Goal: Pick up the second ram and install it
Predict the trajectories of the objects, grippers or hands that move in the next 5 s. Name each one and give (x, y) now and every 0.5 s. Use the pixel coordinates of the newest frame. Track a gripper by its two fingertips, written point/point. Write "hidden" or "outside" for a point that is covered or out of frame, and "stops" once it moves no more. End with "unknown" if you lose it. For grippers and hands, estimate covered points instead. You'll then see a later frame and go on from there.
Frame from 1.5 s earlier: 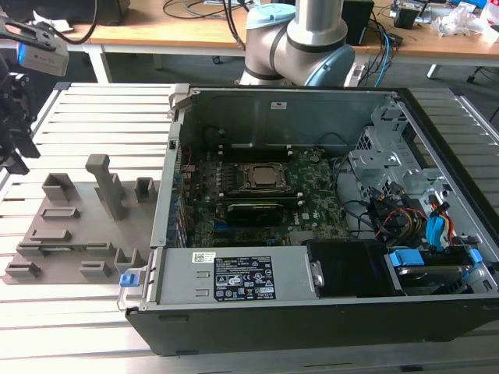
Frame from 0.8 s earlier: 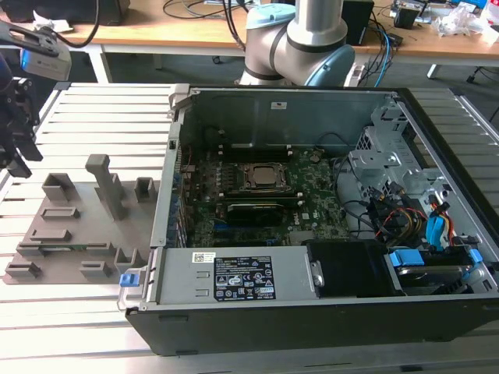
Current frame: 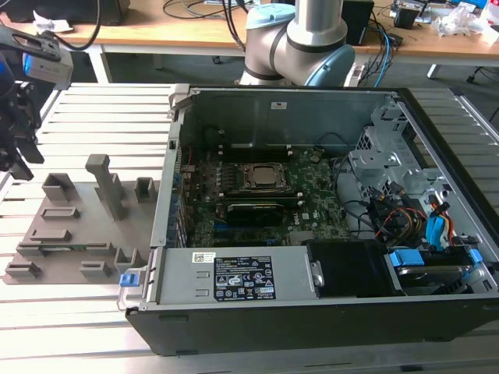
black robot gripper: (29, 178)/(41, 161) (31, 180)/(42, 164) (33, 182)/(44, 166) (34, 185)/(45, 169) (36, 188)/(47, 172) (37, 192)/(48, 175) (37, 199)/(47, 182) (39, 204)/(49, 187) (42, 206)/(52, 189) (45, 209)/(54, 191) (47, 212)/(56, 195)

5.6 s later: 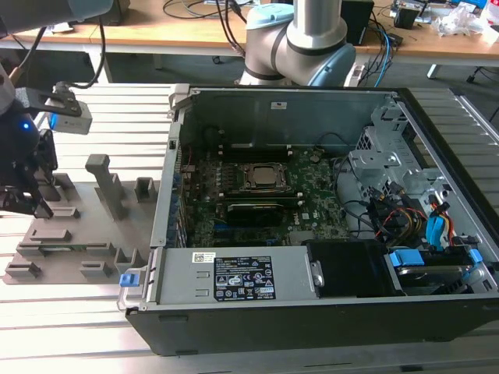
black robot gripper: (49, 216)/(58, 199) (54, 222)/(63, 205) (59, 226)/(67, 209) (61, 230)/(69, 213) (64, 233)/(71, 216) (66, 236)/(73, 219) (67, 241)/(73, 224) (66, 246)/(72, 229) (65, 251)/(72, 234) (64, 256)/(71, 239) (65, 252)/(69, 243)

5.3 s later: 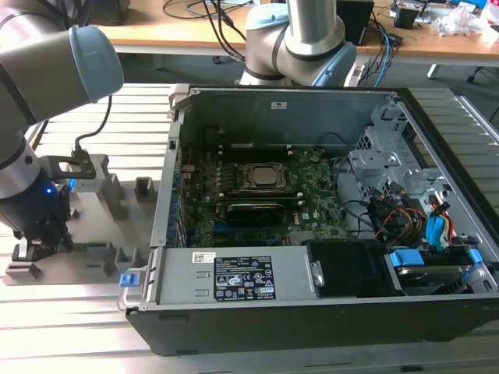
green RAM stick: (64, 248) (64, 247) (64, 247) (64, 247) (62, 245) (60, 243) (58, 240) (56, 239) (54, 236) (52, 233) (51, 231)
black robot gripper: (66, 250)/(68, 245) (66, 250)/(68, 245) (66, 250)/(68, 245) (66, 250)/(68, 245) (65, 248)/(67, 243) (63, 245)/(65, 241) (61, 243)/(63, 238) (60, 241)/(61, 236) (58, 238)/(59, 233) (56, 235)/(58, 230) (55, 233)/(57, 228)

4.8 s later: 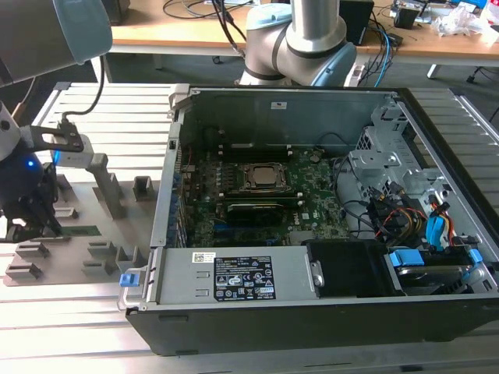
green RAM stick: (51, 231) (50, 231) (50, 230) (49, 229) (48, 228) (46, 225) (43, 221) (41, 218) (39, 215) (37, 213) (35, 210)
black robot gripper: (55, 233)/(57, 228) (55, 232)/(56, 227) (54, 231)/(56, 227) (54, 231)/(56, 226) (53, 229)/(54, 225) (51, 227)/(52, 222) (47, 223)/(49, 219) (45, 220)/(46, 215) (42, 217)/(44, 212) (41, 214)/(42, 209) (39, 211)/(40, 207)

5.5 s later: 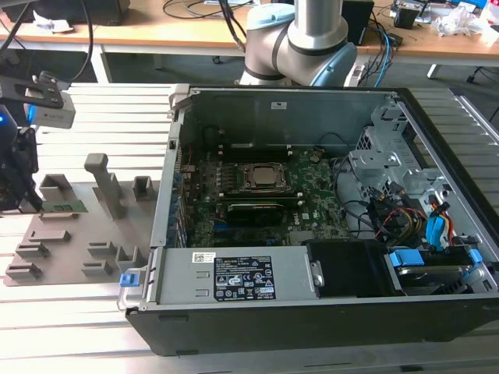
green RAM stick: (34, 207) (32, 204) (30, 201) (26, 197) (20, 188) (13, 175) (5, 162) (24, 160) (48, 160) (82, 160) (115, 159)
black robot gripper: (37, 209)/(38, 204) (35, 206)/(36, 201) (33, 203)/(34, 198) (29, 199)/(31, 194) (23, 189)/(24, 185) (14, 177)/(15, 172) (5, 164)/(6, 159) (23, 161)/(24, 157) (47, 161)/(48, 157) (80, 161)/(82, 156) (114, 161)/(115, 156)

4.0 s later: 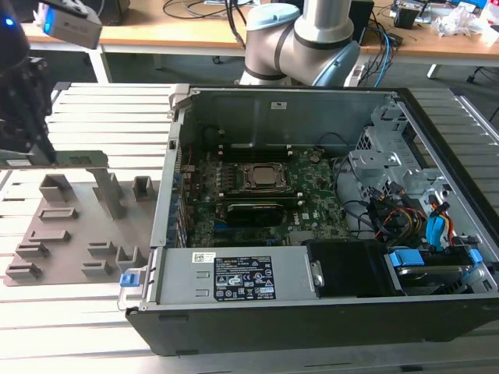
green RAM stick: (48, 160) (82, 160) (115, 159) (149, 159) (183, 159) (217, 158) (244, 157) (261, 152) (269, 147) (271, 143) (274, 139)
black robot gripper: (47, 161)/(48, 157) (80, 161)/(82, 156) (114, 161)/(115, 156) (147, 161)/(148, 156) (182, 161)/(182, 156) (217, 160)/(217, 155) (245, 159)/(245, 154) (263, 153)/(263, 149) (271, 149)/(271, 144) (274, 145)/(274, 140) (276, 140)/(276, 136)

